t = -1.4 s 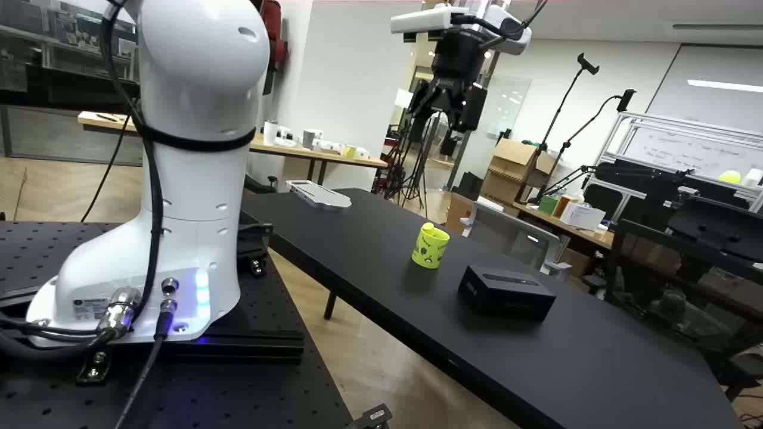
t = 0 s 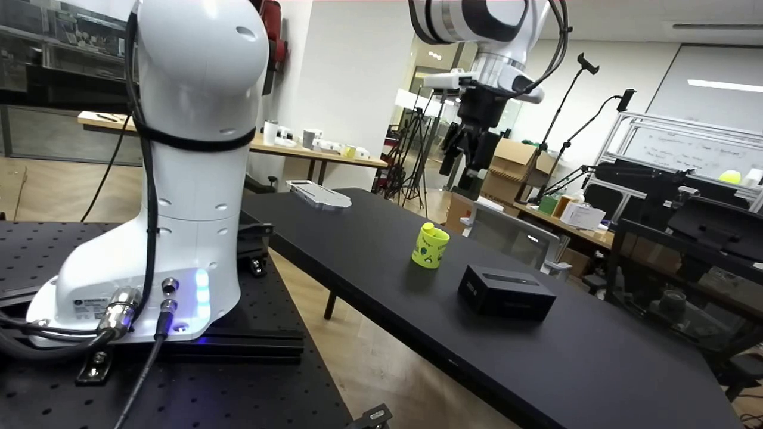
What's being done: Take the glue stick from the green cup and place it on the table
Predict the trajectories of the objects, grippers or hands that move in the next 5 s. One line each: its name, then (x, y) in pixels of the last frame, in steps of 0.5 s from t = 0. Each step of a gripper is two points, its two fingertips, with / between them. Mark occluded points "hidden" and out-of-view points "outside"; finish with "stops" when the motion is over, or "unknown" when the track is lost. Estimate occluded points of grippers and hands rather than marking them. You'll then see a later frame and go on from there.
green and yellow glue stick: (427, 243) (427, 243) (427, 243) (427, 243) (427, 243) (428, 243) (432, 236) (441, 211) (450, 195) (456, 222) (453, 254)
black robot gripper: (444, 174)/(463, 189) (441, 188)/(453, 203) (439, 201)/(444, 217) (437, 213)/(436, 228) (433, 218)/(434, 229) (430, 223)/(432, 230) (430, 216)/(434, 221) (438, 191)/(442, 196) (450, 175)/(454, 181) (458, 200)/(462, 206) (457, 231)/(460, 237)

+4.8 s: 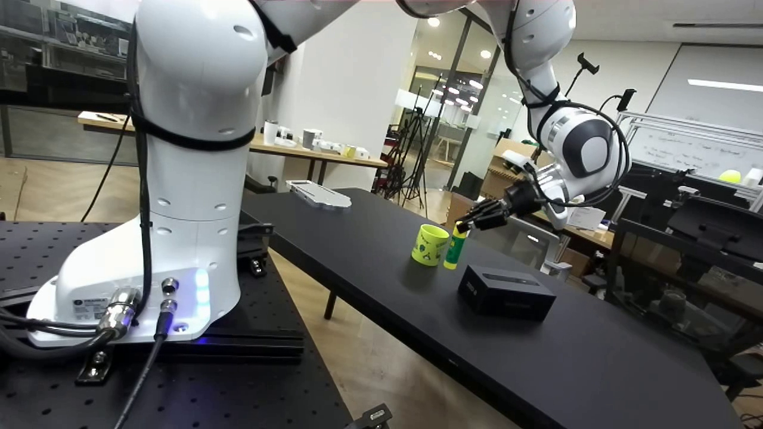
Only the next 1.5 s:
green and yellow glue stick: (455, 245) (451, 261) (449, 273) (449, 275)
black robot gripper: (459, 223)/(463, 229) (454, 239)/(458, 245) (452, 249)/(456, 256) (454, 244)/(458, 255)

